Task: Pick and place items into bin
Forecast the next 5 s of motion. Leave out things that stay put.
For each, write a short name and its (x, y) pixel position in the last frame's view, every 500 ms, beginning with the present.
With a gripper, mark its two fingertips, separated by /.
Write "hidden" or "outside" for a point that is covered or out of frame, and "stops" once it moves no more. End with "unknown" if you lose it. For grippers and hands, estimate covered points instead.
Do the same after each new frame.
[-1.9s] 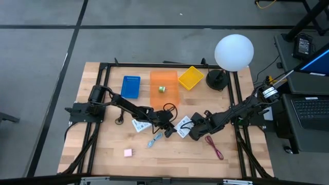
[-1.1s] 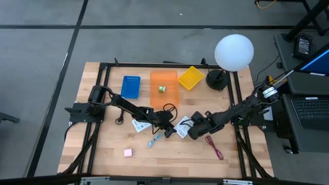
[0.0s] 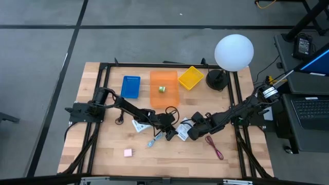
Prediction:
white product box: (184, 129) (184, 129) (181, 128) (176, 120) (171, 112) (166, 103) (167, 98) (167, 98) (166, 100) (166, 97) (171, 88)
robot's left gripper: (177, 131)/(178, 133) (176, 133)/(177, 135) (172, 129)/(172, 130) (165, 114)/(165, 115) (157, 108)/(158, 109) (158, 105)/(158, 106) (158, 99)/(158, 100) (158, 100)/(158, 101) (158, 100)/(158, 101) (155, 96)/(155, 99) (146, 95)/(146, 98)
robot's right gripper: (194, 127)/(194, 127) (194, 127)/(194, 127) (193, 125)/(193, 125) (188, 121)/(188, 121) (181, 119)/(181, 119) (172, 109)/(174, 105) (168, 108)/(169, 102) (167, 106)/(168, 100) (167, 103)/(168, 101) (168, 100)/(168, 99) (170, 89)/(170, 89)

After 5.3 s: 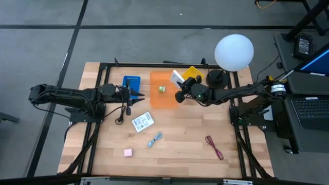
white product box: (178, 80) (182, 78) (187, 75) (190, 75) (189, 76) (189, 78) (190, 77) stops
robot's right gripper: (178, 82)/(179, 82) (187, 79)/(188, 78) (191, 77)/(191, 77) (191, 79)/(191, 79) (189, 80)/(189, 80) (188, 81)/(190, 79) (192, 75)/(194, 74) (190, 79)/(192, 77) (193, 77)/(194, 77) (194, 77)/(195, 76) (192, 78)/(197, 75)

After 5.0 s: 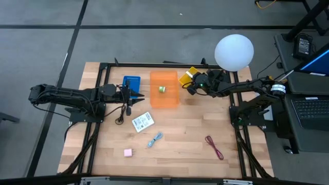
robot's left gripper: (145, 96)/(145, 99) (144, 96)/(145, 99) (144, 98)/(145, 100) (144, 98)/(145, 100) (144, 101)/(144, 103) (142, 106)/(142, 108) (137, 108)/(137, 109) (131, 119)/(131, 119) (126, 121)/(126, 121) (125, 116)/(125, 116) (118, 113)/(121, 116)
robot's right gripper: (192, 78)/(197, 75) (189, 84)/(194, 80) (190, 82)/(194, 78) (180, 85)/(184, 80) (175, 97)/(177, 90) (170, 107)/(171, 103) (170, 104)/(170, 103) (170, 110)/(170, 110) (170, 111)/(170, 110) stops

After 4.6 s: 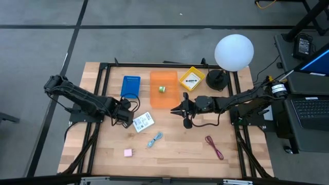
black coiled cable: (121, 115) (121, 115) (121, 115) (121, 115) (125, 114) (131, 114) (138, 114) (143, 111) (141, 98) (140, 86) (135, 81)
robot's left gripper: (123, 114)/(124, 115) (117, 113)/(121, 117) (119, 116)/(123, 119) (120, 118)/(123, 120) (124, 120)/(125, 121) (129, 119)/(129, 120) (137, 115)/(137, 117) (143, 115)/(143, 116) (144, 106)/(144, 107) (140, 89)/(141, 90) (136, 86)/(137, 86)

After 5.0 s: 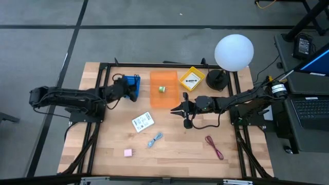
black coiled cable: (135, 81) (132, 79) (131, 84) (130, 86) stops
robot's left gripper: (136, 86)/(137, 86) (132, 84)/(132, 85) (132, 87)/(133, 88) (131, 87)/(133, 88) (130, 87)/(133, 88) (141, 83)/(142, 86) (146, 88)/(147, 90) (148, 98)/(148, 98) stops
robot's right gripper: (171, 112)/(171, 111) (171, 112)/(171, 111) (171, 112)/(171, 111) (171, 113)/(171, 111) (171, 113)/(171, 111) (172, 113)/(172, 112) (172, 113)/(172, 112) (175, 112)/(175, 111) (186, 112)/(186, 112) (198, 120)/(198, 120) (210, 136)/(210, 136)

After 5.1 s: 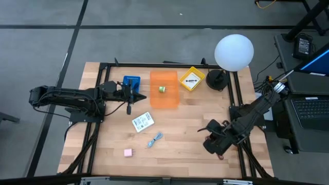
maroon coiled cable: (214, 147) hidden hidden hidden (214, 147) (214, 147) (213, 145) (204, 139) (198, 132) (194, 126) (188, 126)
robot's right gripper: (211, 138)/(211, 138) (215, 147)/(215, 147) (216, 150)/(216, 150) (216, 150)/(220, 147) (215, 149)/(218, 147) (216, 149)/(217, 149) (217, 149)/(217, 149) (208, 142)/(208, 142) (195, 133)/(195, 133) (193, 126)/(193, 126) (188, 129)/(188, 129)

